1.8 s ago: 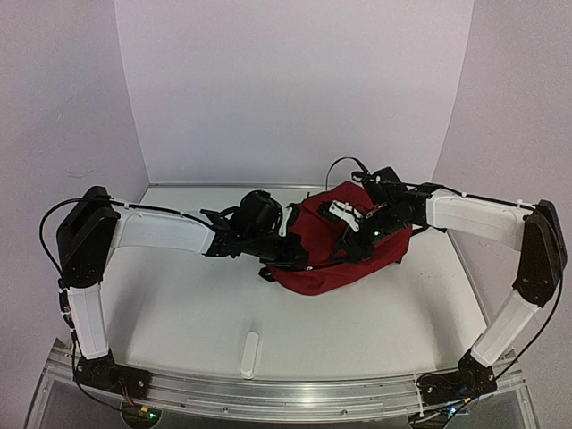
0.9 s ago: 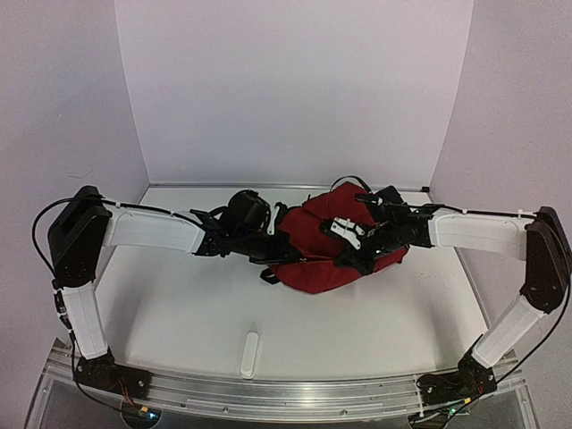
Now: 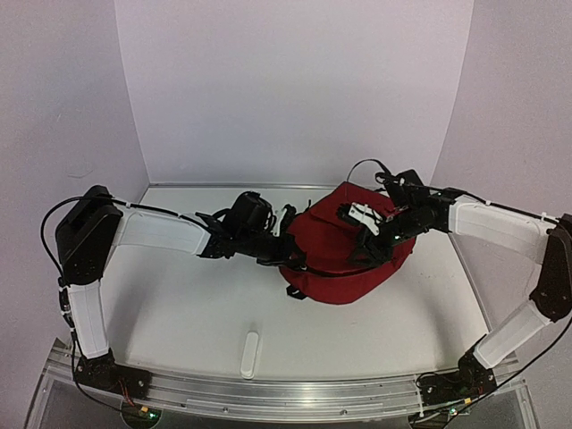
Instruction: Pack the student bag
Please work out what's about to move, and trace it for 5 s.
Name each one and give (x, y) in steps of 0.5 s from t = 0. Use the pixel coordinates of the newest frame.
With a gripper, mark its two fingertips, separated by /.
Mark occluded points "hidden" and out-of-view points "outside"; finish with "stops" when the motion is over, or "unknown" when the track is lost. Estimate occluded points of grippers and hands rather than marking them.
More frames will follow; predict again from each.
red backpack: (347, 245) (347, 245) (349, 244) (354, 248) (357, 250) (357, 250) (360, 252) (362, 254) stops
left gripper: (306, 265)/(304, 268) (306, 264)/(305, 266) (294, 261)/(292, 264) (285, 255)/(284, 257) (302, 254)/(301, 256) (300, 253)/(299, 256) (300, 252)/(299, 255) (300, 251)/(299, 254) (296, 252)/(295, 255) (300, 248)/(299, 250) (303, 243)/(302, 246)
right gripper: (349, 259)/(371, 266) (323, 276)/(347, 282) (331, 271)/(359, 285) (345, 272)/(373, 284) (335, 269)/(359, 273) (310, 272)/(334, 280) (321, 275)/(347, 285) (327, 277)/(355, 289) (316, 274)/(341, 283) (316, 272)/(341, 284) (316, 269)/(340, 284)

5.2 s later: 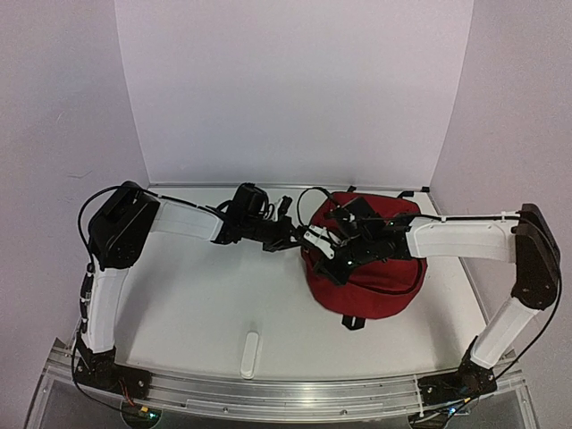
red backpack: (365, 255) (366, 258) (354, 259) (335, 256) (329, 259) (322, 262) (317, 265) stops
left gripper: (305, 241)/(304, 244) (307, 237)/(305, 240) (293, 223)/(284, 234) (254, 223)/(236, 238) (265, 223)/(247, 236) (276, 223)/(258, 235) (274, 221)/(256, 233) (277, 235)/(258, 246) (287, 249)/(268, 258) (289, 252)/(270, 261) (297, 256)/(279, 265)
right gripper: (316, 268)/(340, 284) (315, 287)/(342, 296) (290, 269)/(313, 275) (271, 211)/(291, 218) (306, 232)/(322, 238) (341, 254)/(353, 257) (365, 256)/(381, 260) (346, 253)/(369, 253) (324, 267)/(338, 268) (316, 266)/(323, 269) (315, 259)/(319, 261)

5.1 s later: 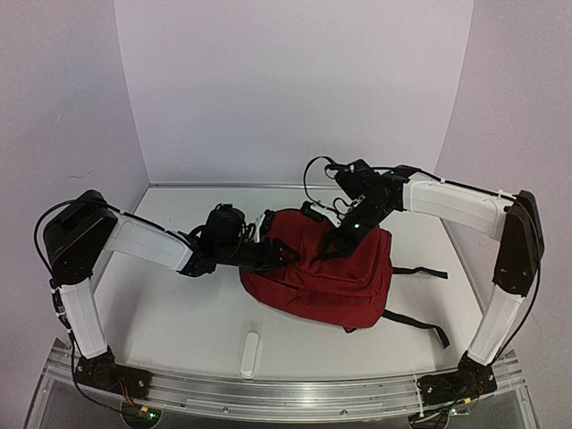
left gripper: (300, 257)/(283, 265) (297, 262)/(293, 265) (294, 261)/(291, 264) (313, 262)/(299, 271) (310, 261)/(299, 267) (304, 265)/(301, 267) (304, 264)/(301, 267) (307, 264)/(301, 269) (310, 256)/(298, 265) (302, 238)/(291, 246) (308, 242)/(298, 250)
right gripper: (316, 257)/(319, 259) (320, 244)/(322, 246) (323, 230)/(326, 232) (317, 249)/(321, 252) (316, 248)/(319, 250) (331, 212)/(333, 214) (333, 207)/(336, 209) (335, 201)/(342, 203) (335, 199)/(350, 202) (324, 222)/(339, 225) (318, 242)/(330, 243)

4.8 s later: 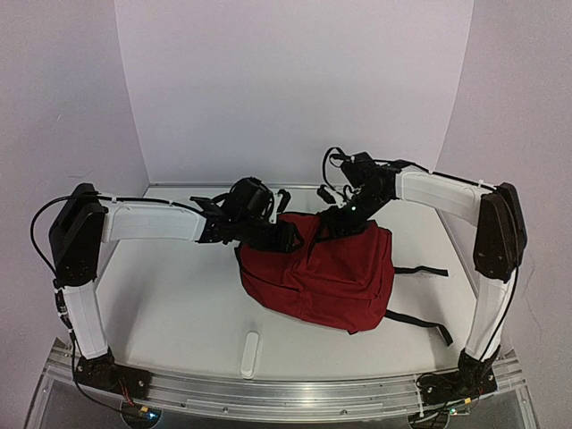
left gripper: (304, 243)/(293, 251) (314, 241)/(305, 249) (302, 247)/(299, 250) (301, 246)/(298, 249) (302, 243)/(298, 247) (302, 241)/(298, 245) (295, 232)/(283, 240) (285, 301)/(271, 311) (272, 344)/(248, 345) (257, 351)/(236, 349) (254, 347)/(238, 345)
right gripper: (316, 239)/(329, 240) (321, 246)/(331, 248) (324, 247)/(332, 248) (324, 243)/(332, 245) (323, 239)/(331, 242) (322, 235)/(330, 239) (329, 246)/(334, 249) (335, 249)/(339, 252) stops

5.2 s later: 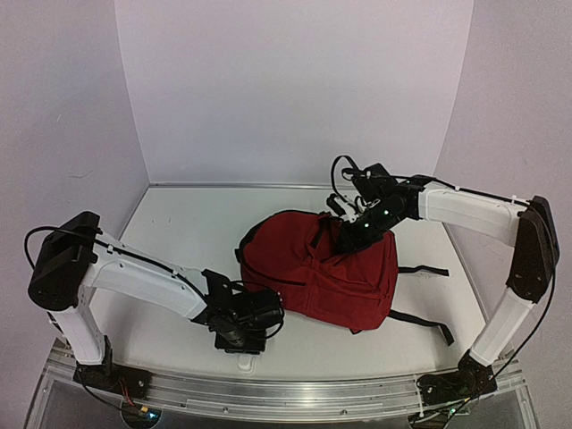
white oblong case: (248, 349) (253, 306) (283, 212) (301, 223) (318, 234) (324, 238) (326, 239) (328, 239) (328, 240) hidden hidden
left gripper: (256, 345)/(240, 343) (262, 301)/(246, 299) (294, 204)/(282, 214) (311, 216)/(297, 225) (327, 229)/(312, 236) (333, 233)/(319, 241) (335, 234)/(321, 243) (337, 234)/(323, 244) (339, 233)/(327, 244) (342, 232)/(332, 241) (335, 226)/(323, 235)
right gripper: (337, 249)/(341, 252) (334, 239)/(338, 241) (337, 236)/(341, 239) stops

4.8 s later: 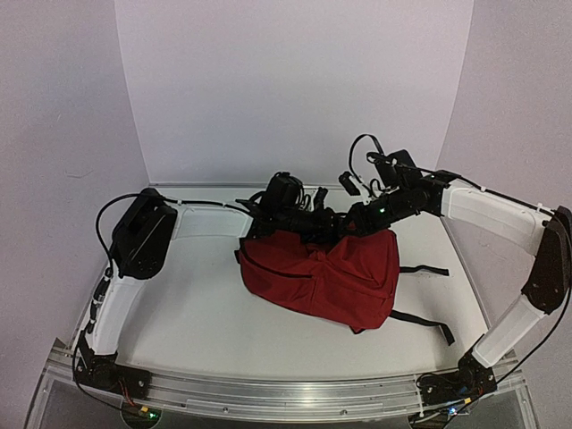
red backpack: (321, 268) (315, 271) (314, 272) (314, 273) (316, 273) (318, 274) (318, 274) (318, 274) (318, 274) (315, 273) (308, 270)
left gripper: (345, 232)/(334, 242) (320, 216)/(305, 225) (308, 223)/(298, 230) (311, 237)/(306, 242) (322, 241)/(317, 246) (319, 242)/(315, 247) (306, 245)/(303, 249) (304, 247)/(300, 251) (301, 249)/(297, 253) (304, 246)/(299, 249) (313, 236)/(305, 240)
right gripper: (338, 232)/(341, 235) (333, 237)/(336, 240) (330, 238)/(334, 241) (330, 239)/(333, 241) (330, 239)/(334, 241) (328, 239)/(332, 242) (327, 240)/(332, 243) (331, 239)/(340, 243) (336, 238)/(348, 243) (339, 237)/(353, 243) (341, 235)/(356, 241)

